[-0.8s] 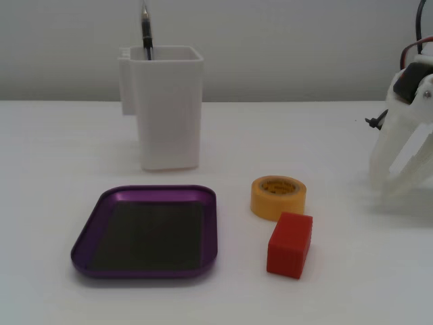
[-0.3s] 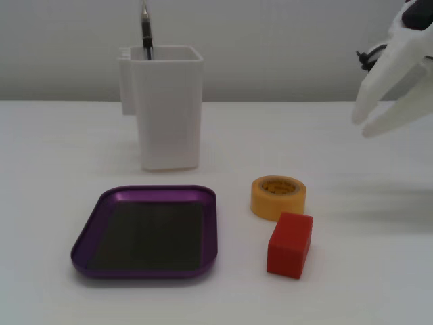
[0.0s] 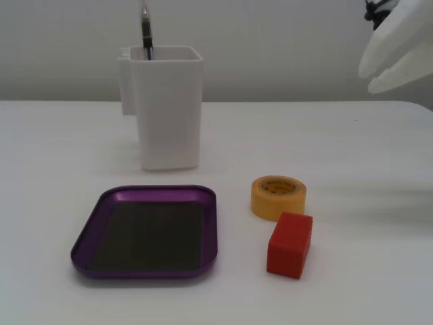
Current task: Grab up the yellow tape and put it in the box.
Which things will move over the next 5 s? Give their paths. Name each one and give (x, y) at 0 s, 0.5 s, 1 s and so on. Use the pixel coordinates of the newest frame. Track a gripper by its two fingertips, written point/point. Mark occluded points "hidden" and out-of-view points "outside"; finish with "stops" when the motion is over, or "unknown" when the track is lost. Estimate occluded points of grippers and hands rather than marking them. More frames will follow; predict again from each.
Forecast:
yellow tape roll: (278, 198) (278, 198) (278, 198) (278, 198) (276, 153) (253, 92) (164, 165) (152, 199) (155, 206) stops
white robot gripper: (363, 76)/(371, 91) (319, 138)/(350, 140) (287, 181)/(327, 177) (282, 200)/(321, 197) (287, 160)/(315, 161) (270, 99)/(283, 106) (179, 171)/(197, 173) (165, 199)/(185, 203) outside outside (359, 0)/(378, 28)

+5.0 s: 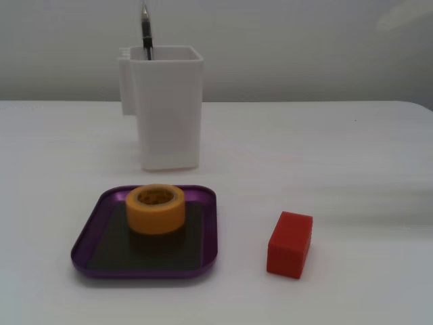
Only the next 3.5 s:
white robot gripper: (359, 0)/(378, 28) (333, 112)/(365, 140) (339, 169)/(361, 187) (353, 179)/(363, 189) stops

